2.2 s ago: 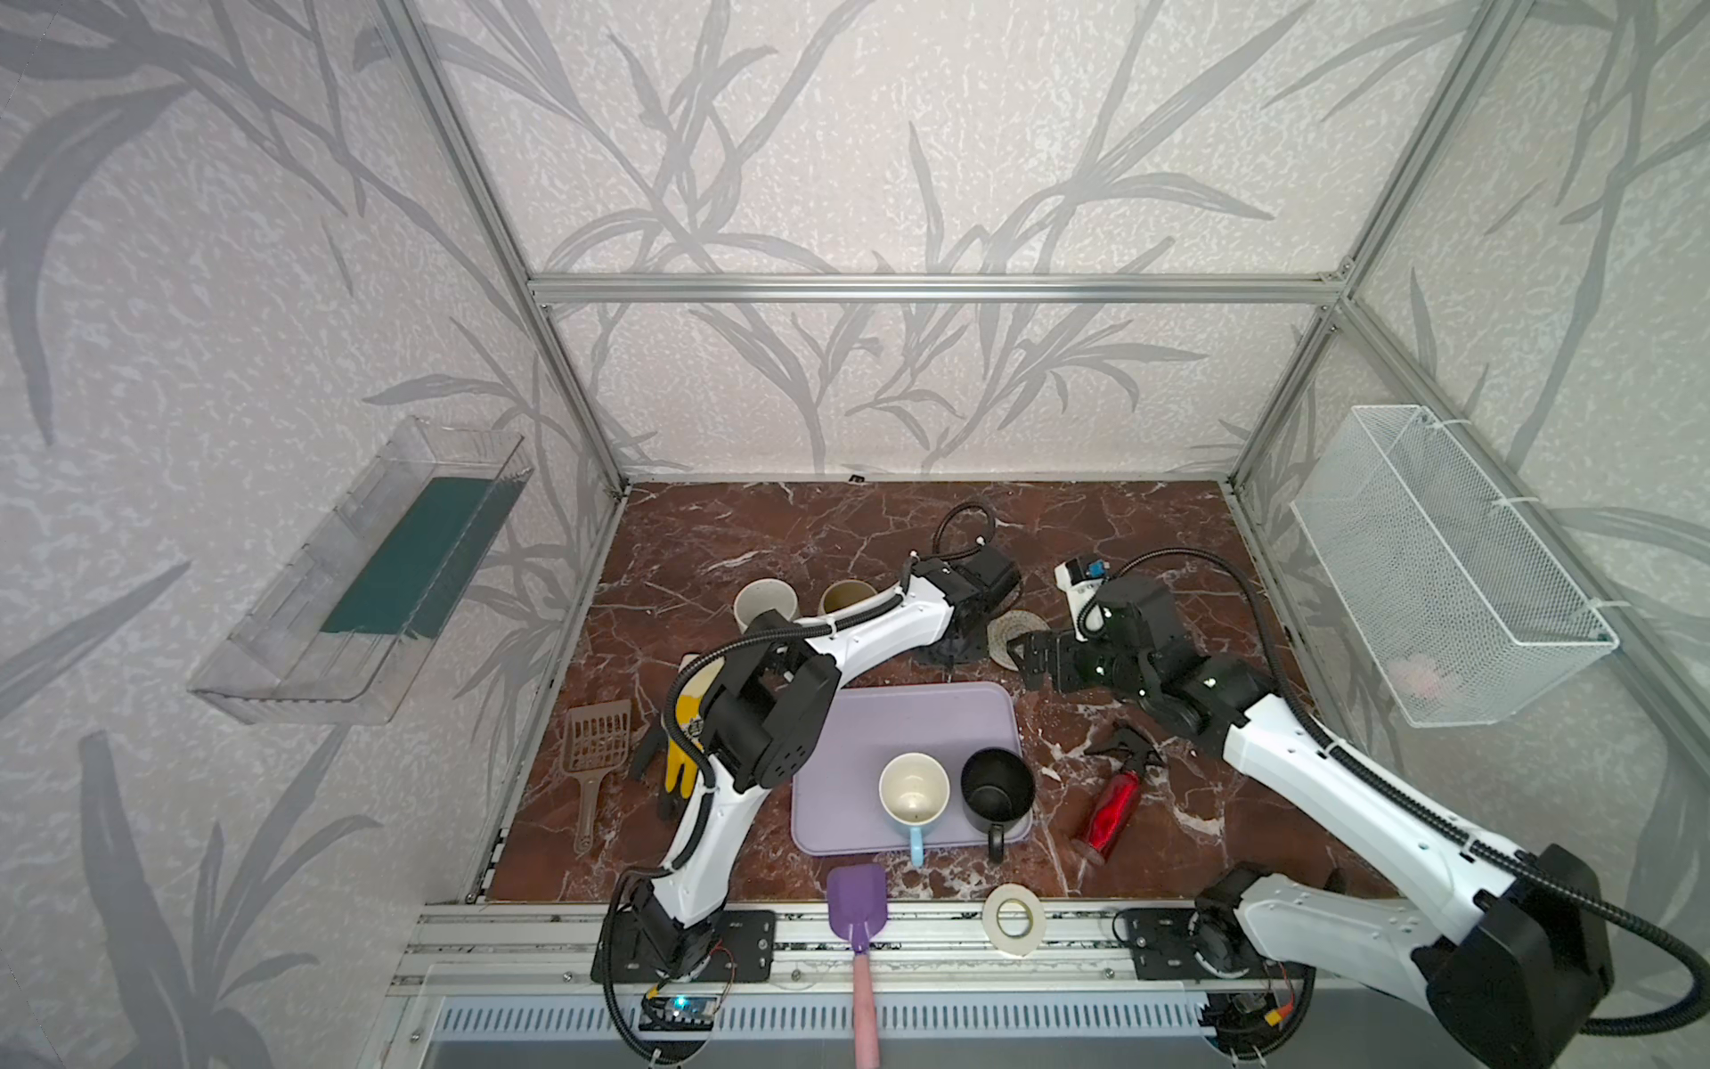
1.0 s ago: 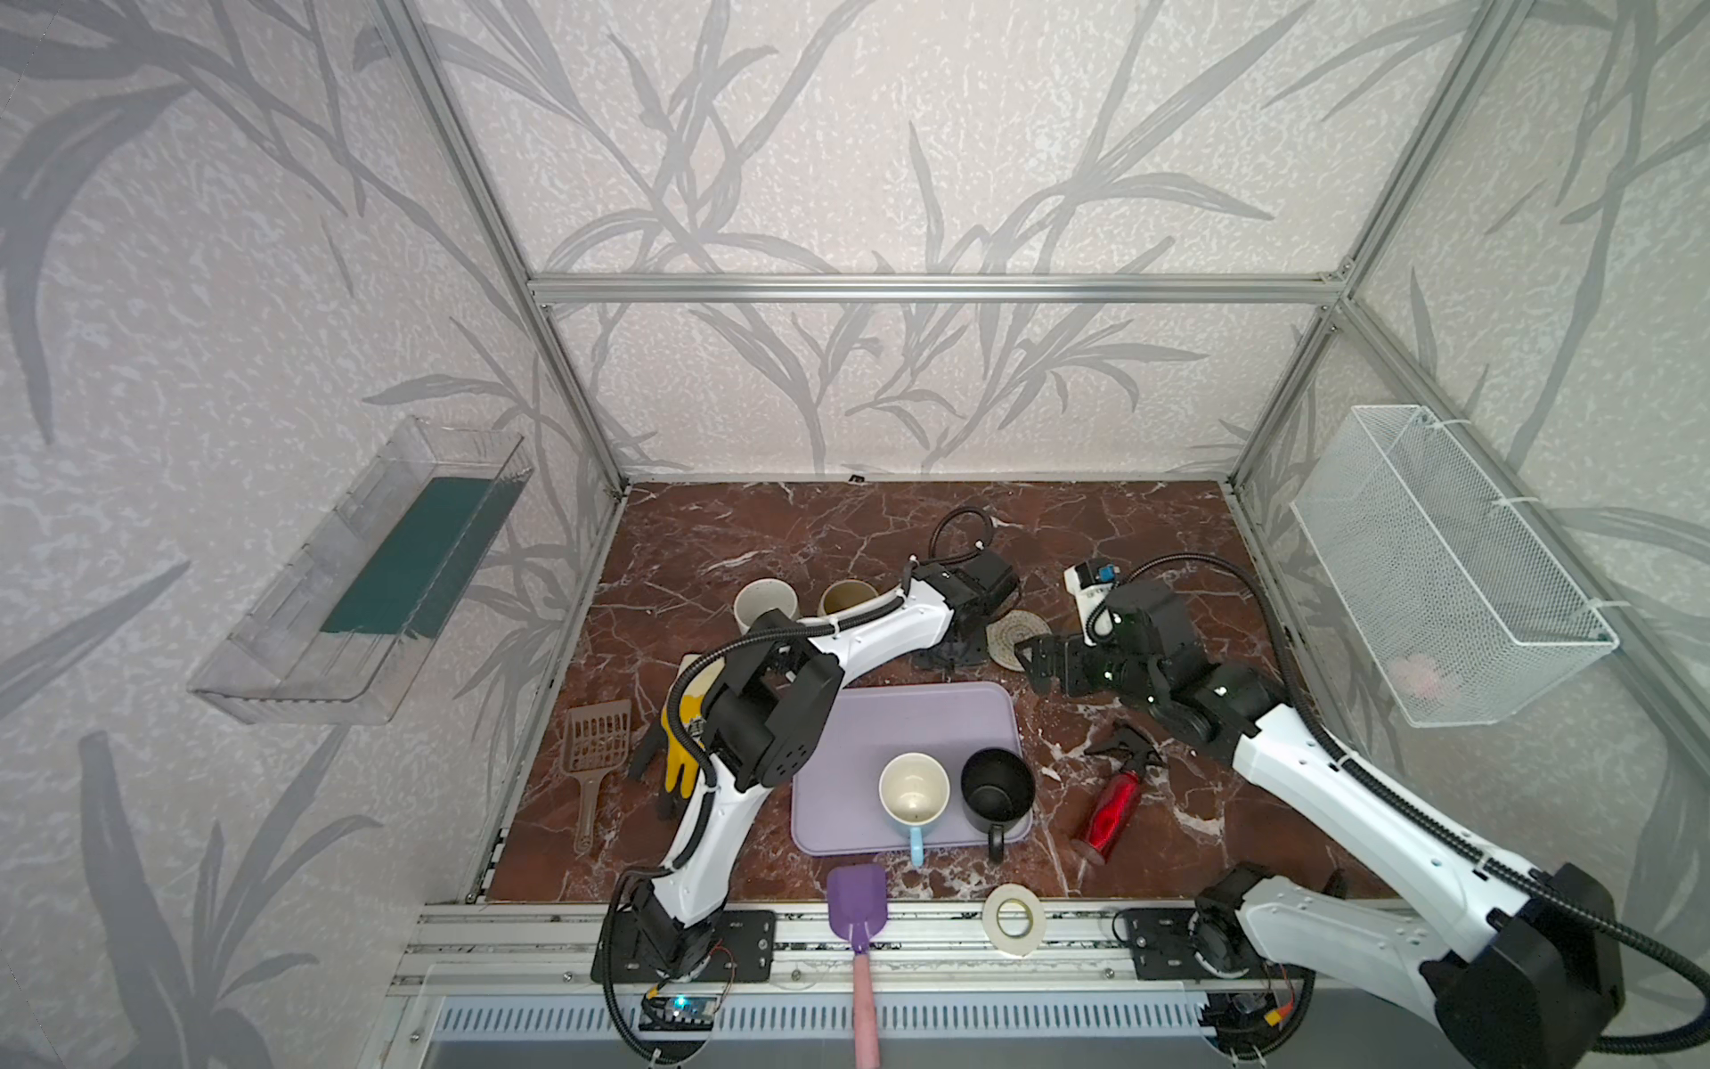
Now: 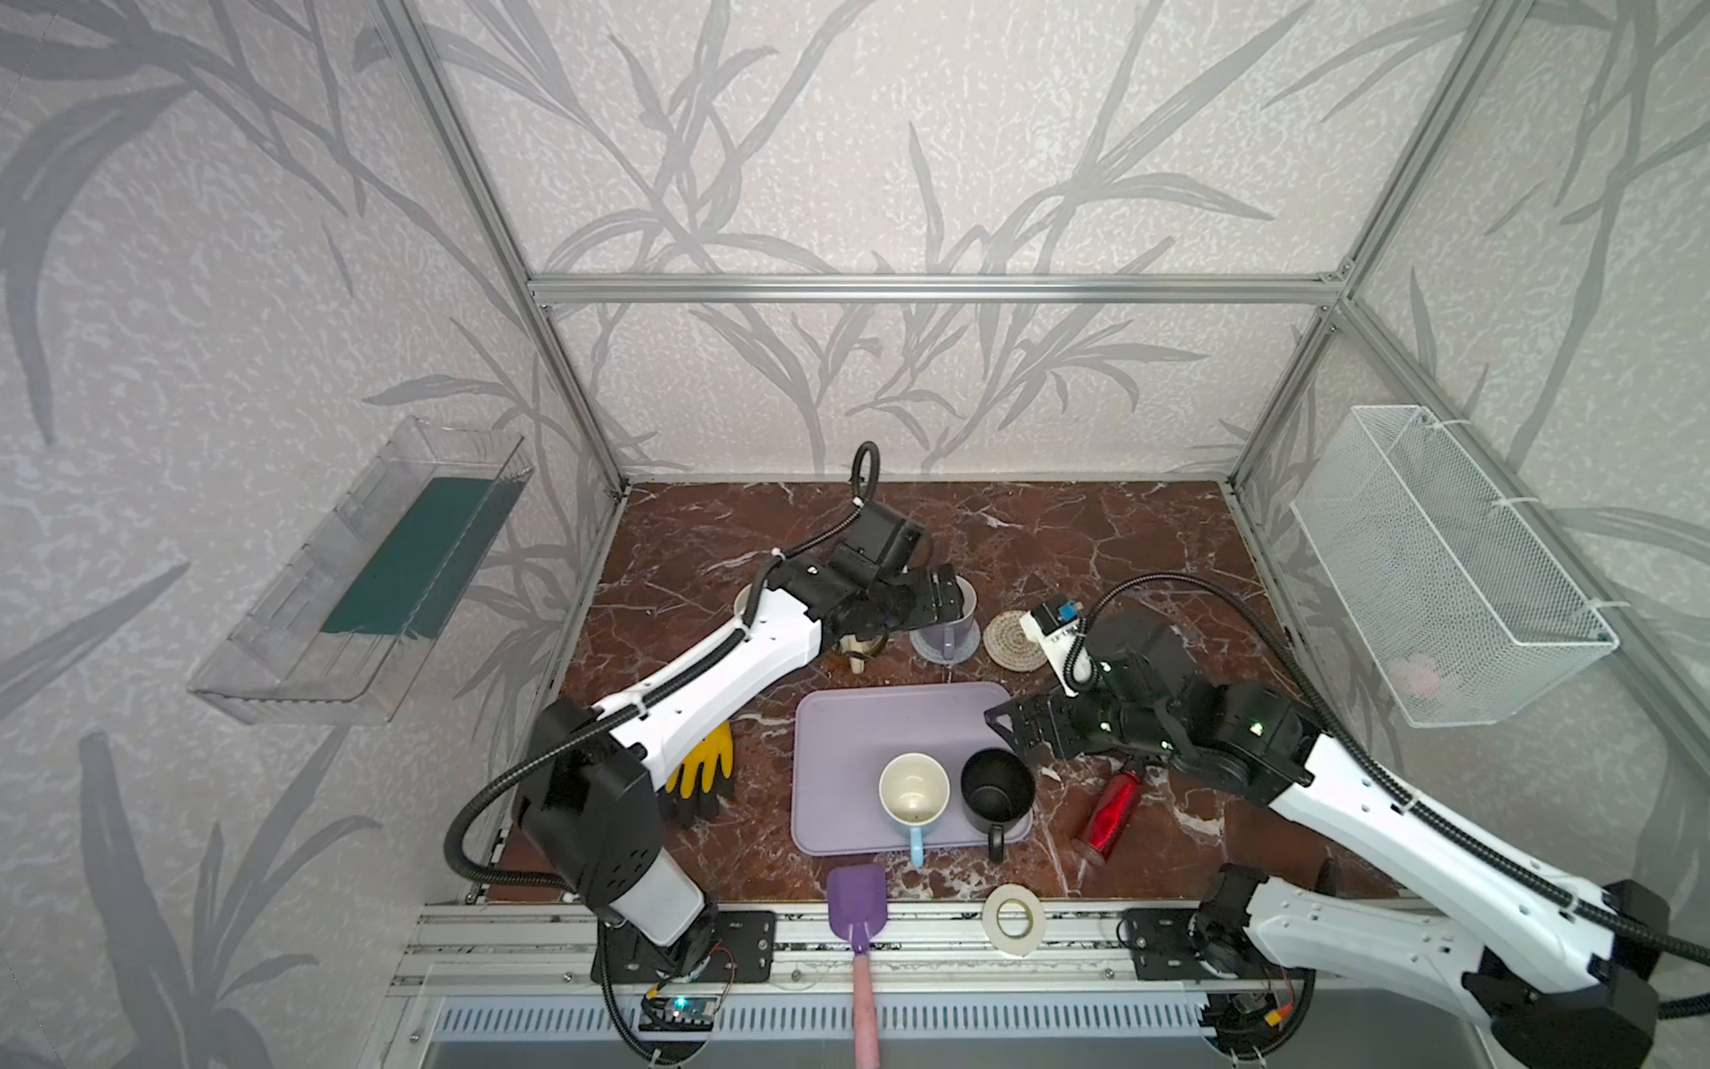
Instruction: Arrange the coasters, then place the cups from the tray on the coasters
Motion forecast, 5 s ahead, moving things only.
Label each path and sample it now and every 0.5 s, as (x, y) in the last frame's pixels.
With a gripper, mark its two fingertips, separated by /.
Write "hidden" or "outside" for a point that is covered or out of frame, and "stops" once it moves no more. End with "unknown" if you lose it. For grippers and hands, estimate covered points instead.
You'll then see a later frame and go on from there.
light blue mug: (914, 796) (914, 796) (914, 796) (914, 796) (912, 786) (905, 777) (896, 772) (893, 759) (912, 707) (942, 654) (1007, 603)
robot's left gripper: (895, 613)/(960, 597) (832, 637)/(893, 616) (817, 692)/(875, 668) (812, 728)/(866, 694) (808, 744)/(862, 707) (813, 759)/(861, 716) (814, 756)/(862, 713) (803, 738)/(855, 700) (805, 687)/(857, 655) (826, 635)/(877, 612) (894, 613)/(954, 598)
robot's right gripper: (987, 718)/(1043, 685) (926, 811)/(978, 764) (917, 848)/(953, 811) (908, 855)/(937, 826) (902, 838)/(928, 815) (899, 828)/(918, 812) (900, 821)/(917, 808) (907, 815)/(916, 809) (911, 779)/(920, 774) (945, 697)/(954, 694) (1009, 650)/(1019, 649)

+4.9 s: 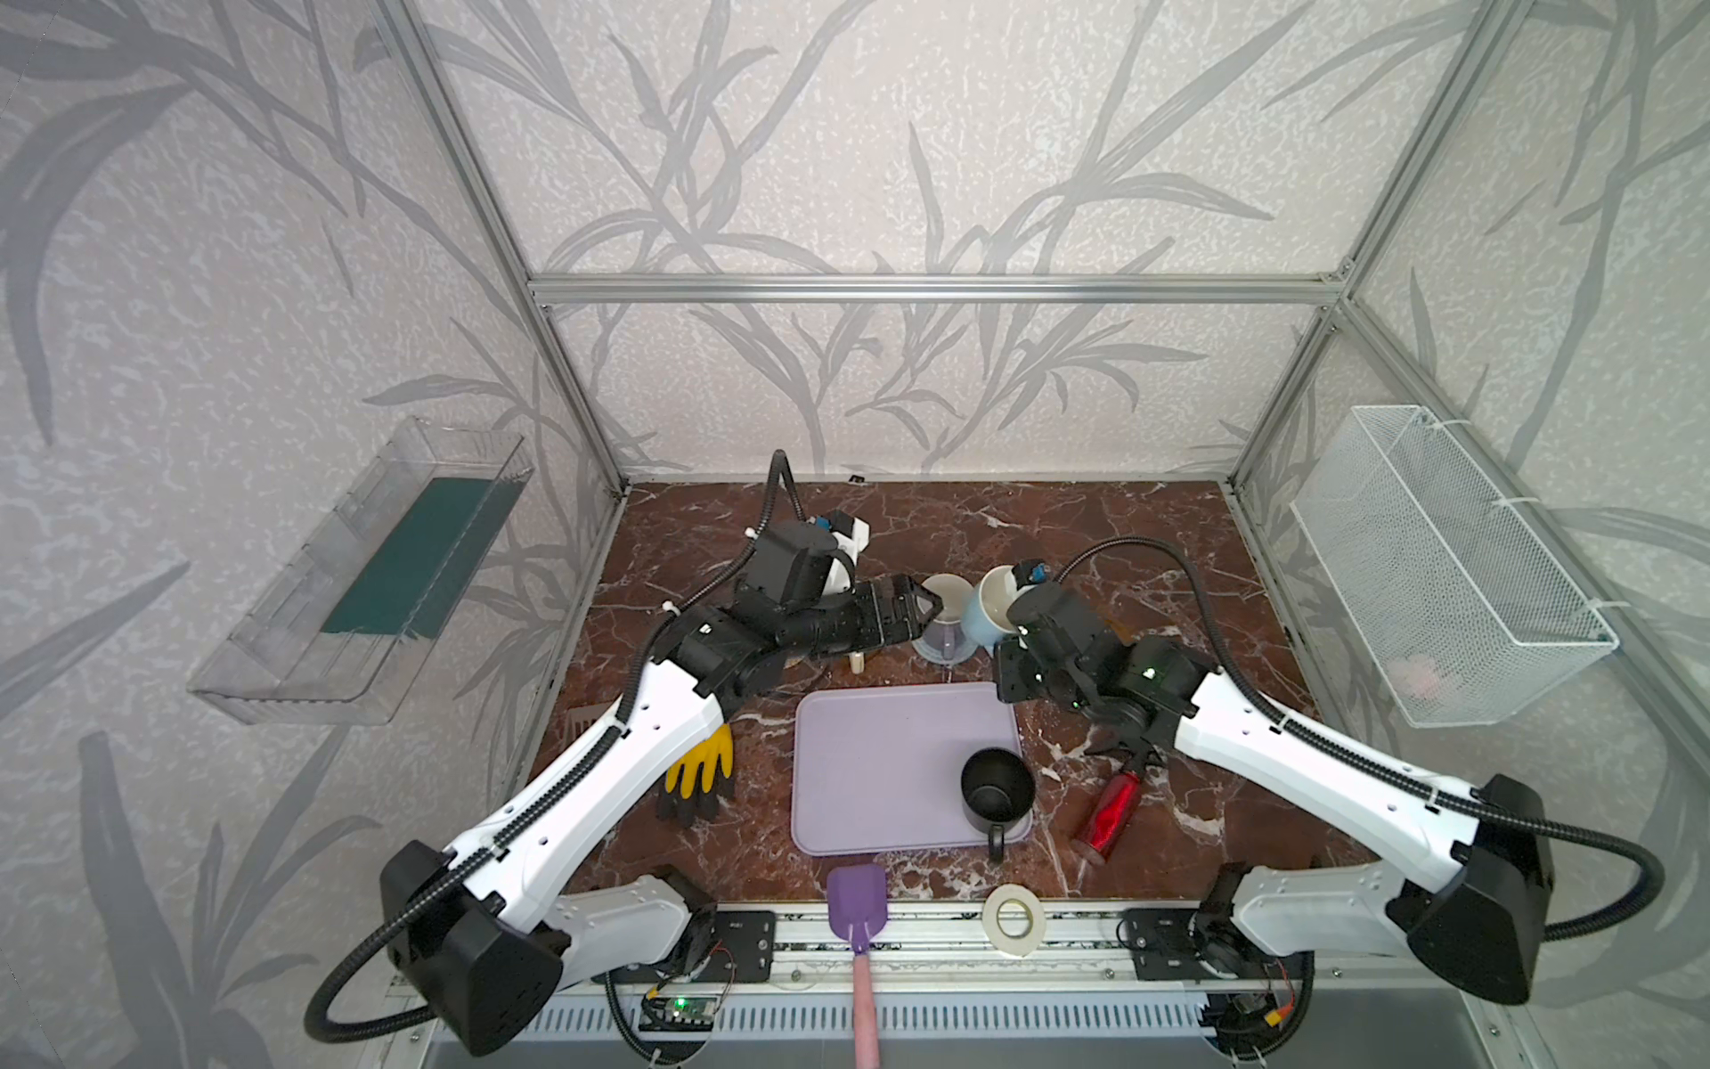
light blue mug: (999, 607) (1039, 588) (1034, 600) (1025, 610) stops
robot's left gripper: (880, 618)/(939, 603) (924, 612)/(983, 592) (928, 611)/(989, 591) (921, 609)/(983, 593) (921, 615)/(982, 597) (919, 625)/(979, 605) (918, 628)/(978, 608) (916, 630)/(976, 611) (912, 629)/(973, 610) (898, 622)/(964, 614) (906, 674)/(968, 665)
robot's right gripper: (996, 654)/(1005, 653) (1036, 632)/(1046, 632) (1019, 645)/(1029, 644) (1021, 640)/(1030, 640) (1019, 648)/(1028, 647) (1019, 648)/(1028, 647) (1024, 650)/(1033, 650) (1022, 655)/(1038, 654) (1009, 656)/(1056, 652) (1011, 647)/(1080, 642) (1019, 722)/(1086, 704)

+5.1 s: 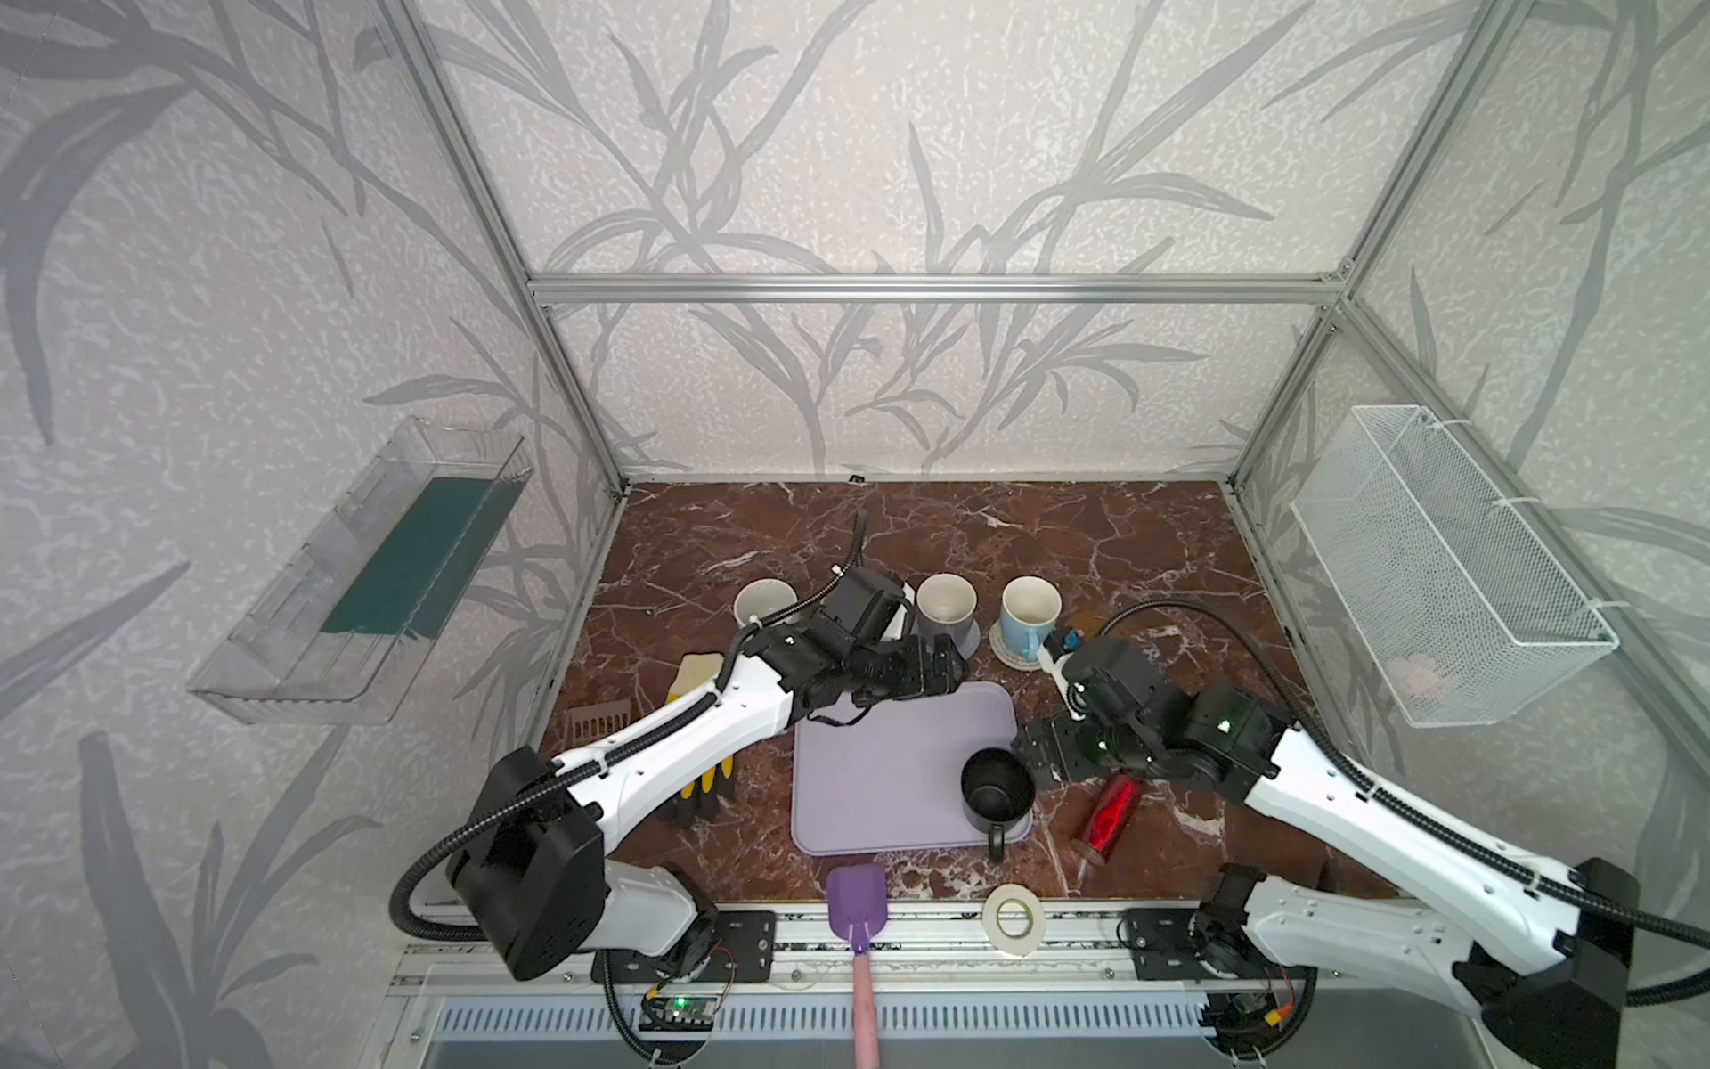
black mug: (997, 791) (997, 791) (997, 791) (999, 789) (1002, 786) (1002, 785) (1004, 784) (1005, 782) (1001, 774) (1005, 754) (1034, 714)
robot's left gripper: (906, 682)/(967, 670) (905, 712)/(963, 694) (905, 734)/(964, 714) (896, 760)/(953, 738) (903, 770)/(959, 749) (904, 771)/(958, 750) (905, 768)/(958, 748) (905, 763)/(959, 745) (895, 748)/(952, 732) (892, 727)/(948, 715) (914, 691)/(974, 682)
robot's right gripper: (1015, 749)/(1081, 726) (998, 828)/(1064, 792) (986, 849)/(1052, 816) (991, 845)/(1042, 822) (1002, 846)/(1038, 831) (1002, 843)/(1027, 832) (1009, 838)/(1022, 832) (1011, 835)/(1023, 830) (1005, 826)/(1017, 821) (1011, 804)/(1022, 799) (1039, 761)/(1051, 757)

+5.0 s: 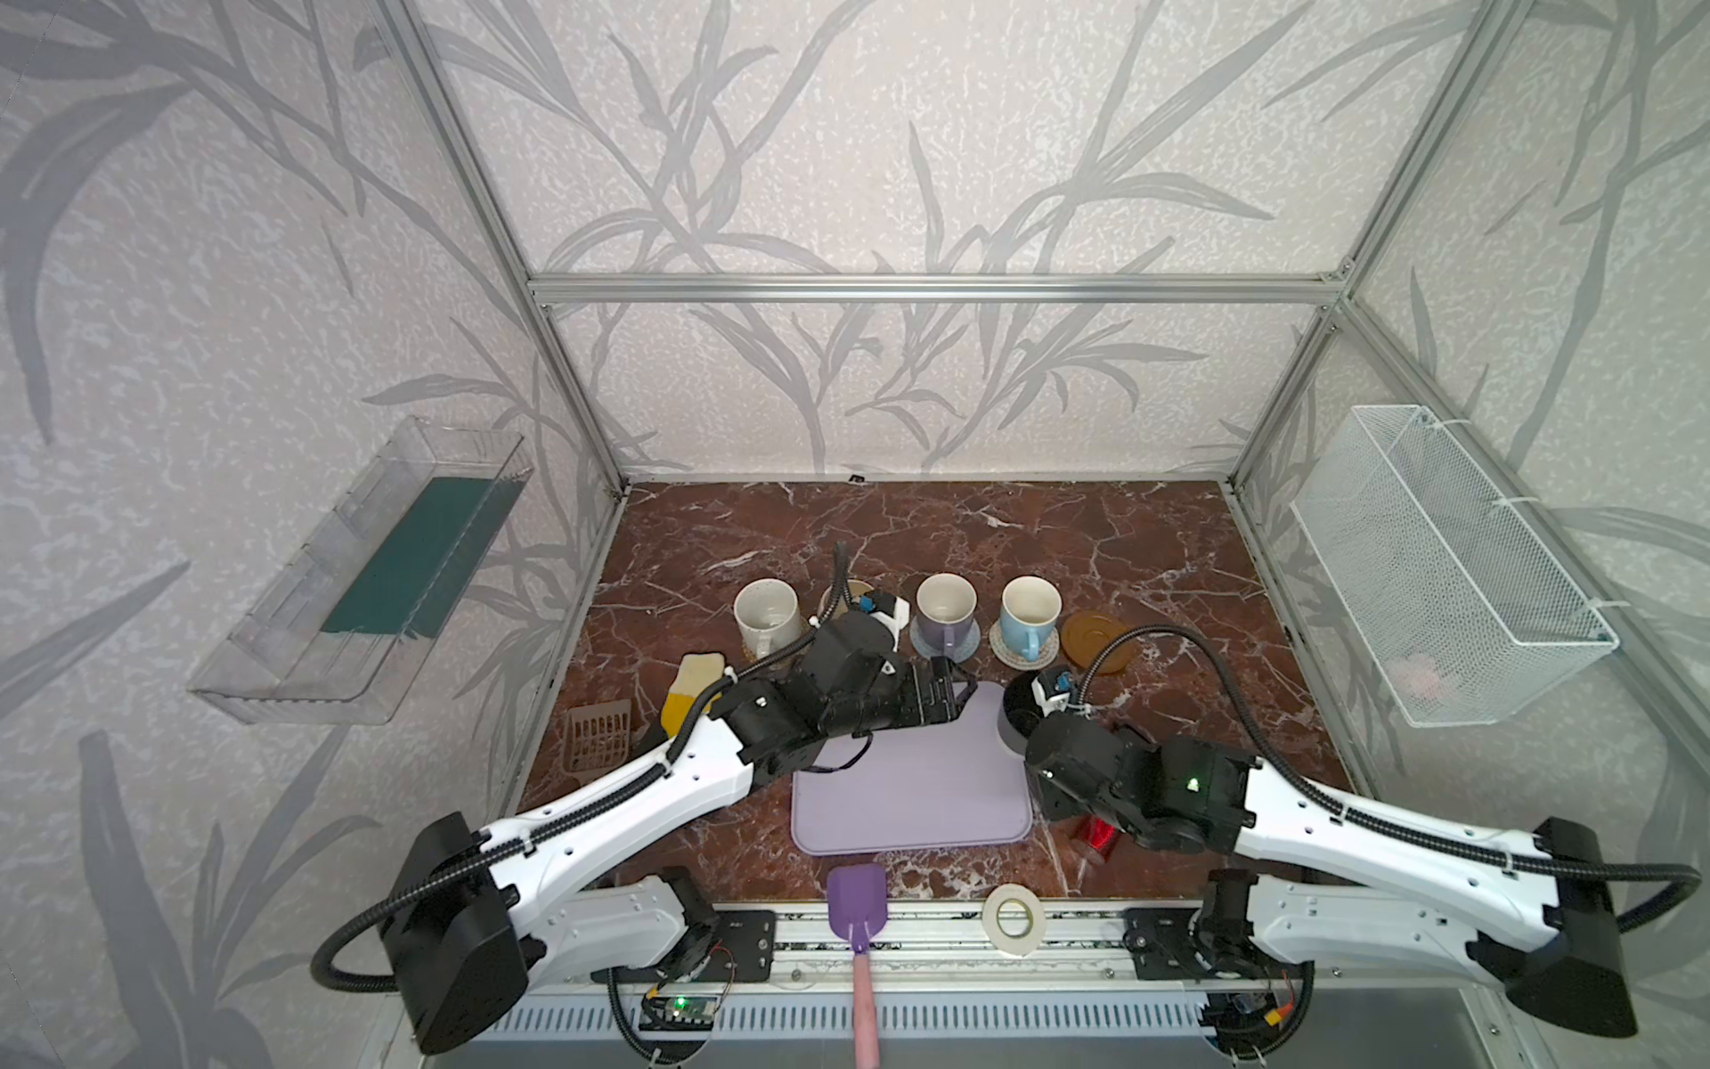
black mug: (1034, 714) (1066, 657) (1085, 615) (1101, 601) (1105, 601) (1106, 610) stops
robot's left gripper: (914, 691)/(974, 682) (937, 644)/(999, 635) (972, 602)/(1033, 594) (994, 593)/(1056, 587) (1017, 586)/(1079, 580) (1018, 593)/(1079, 587) stops
robot's right gripper: (1039, 761)/(1051, 757) (1069, 703)/(1081, 700) (1082, 658)/(1094, 657) (1100, 638)/(1112, 638) (1106, 635)/(1118, 635) (1106, 643)/(1117, 643) (1105, 645)/(1116, 645) (1102, 646)/(1112, 646) (1104, 648)/(1115, 648) (1106, 652)/(1117, 653) (1095, 659)/(1128, 659)

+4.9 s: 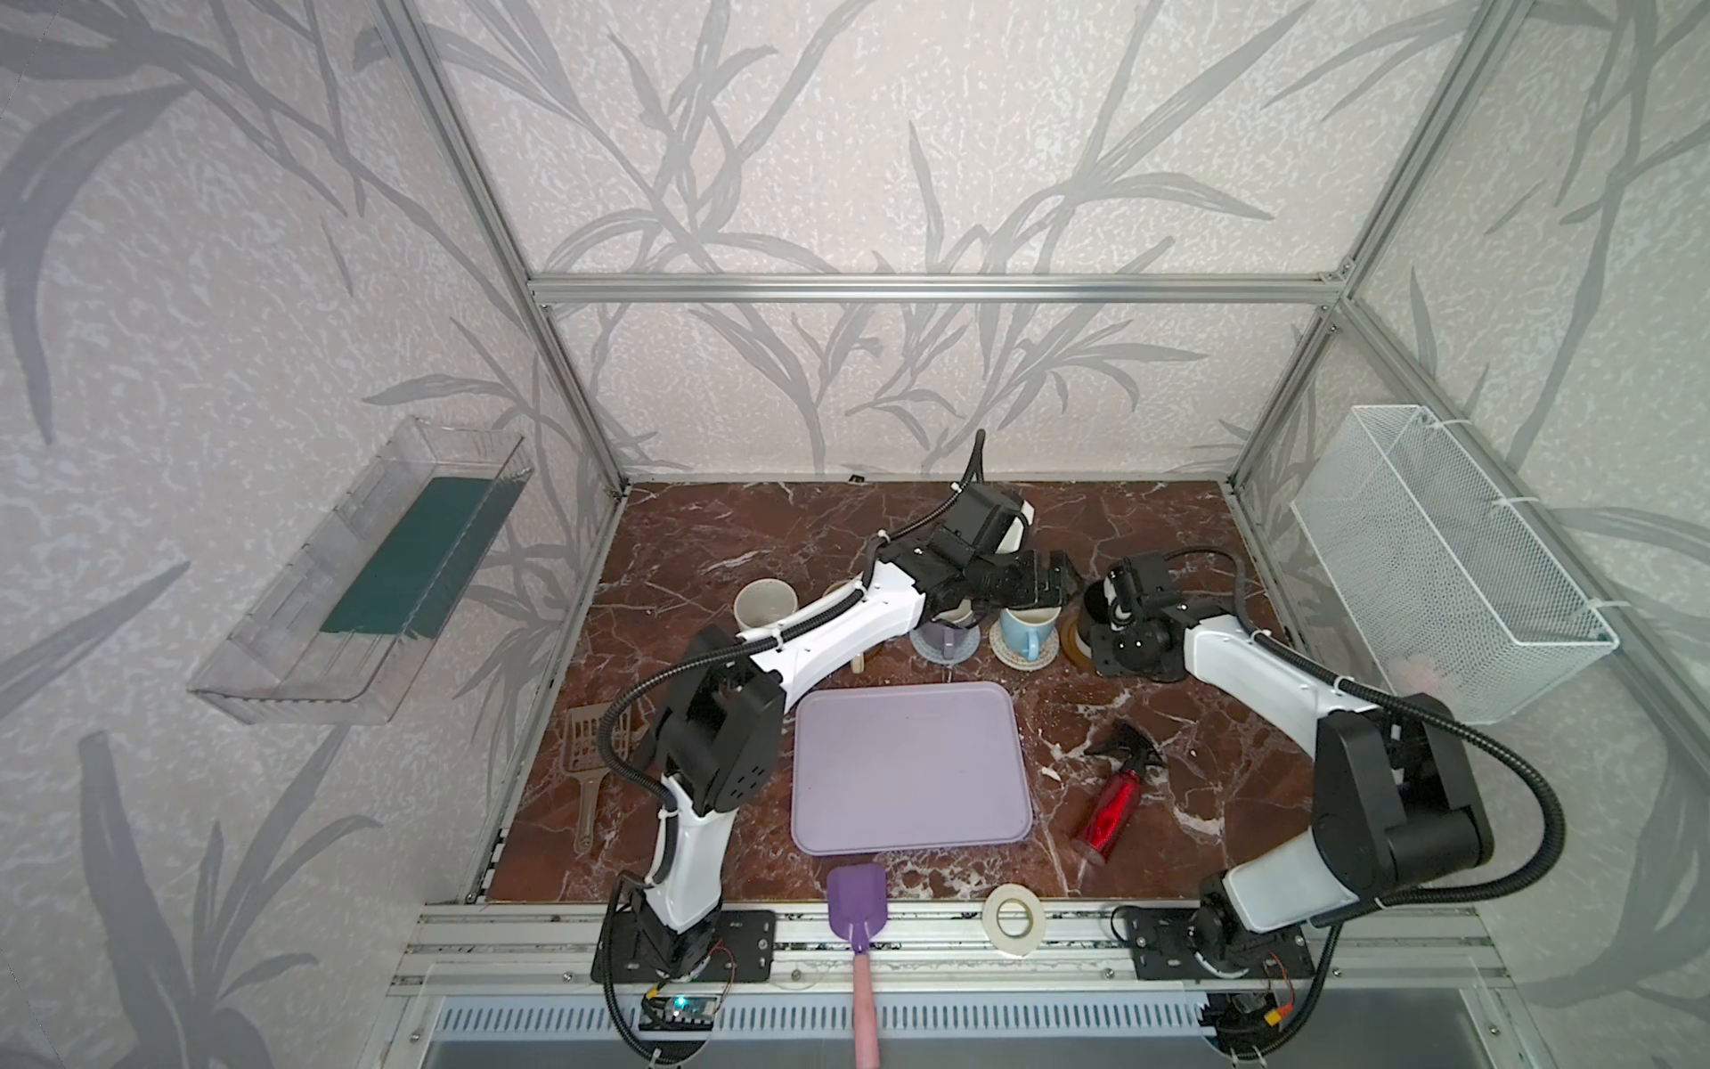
robot's left gripper: (1027, 596)/(1085, 588) (1014, 587)/(1075, 580) (825, 615)/(894, 623) (723, 638)/(795, 644) (686, 629)/(758, 625) (658, 632)/(728, 621) (665, 627)/(732, 617) stops
robot's right gripper: (1100, 659)/(1124, 659) (1097, 633)/(1155, 637) (1117, 663)/(1188, 665) (1138, 671)/(1212, 679) (1144, 643)/(1216, 652) (1130, 638)/(1200, 643) (1120, 636)/(1187, 637) (1117, 630)/(1184, 631) (1108, 634)/(1173, 633) stops

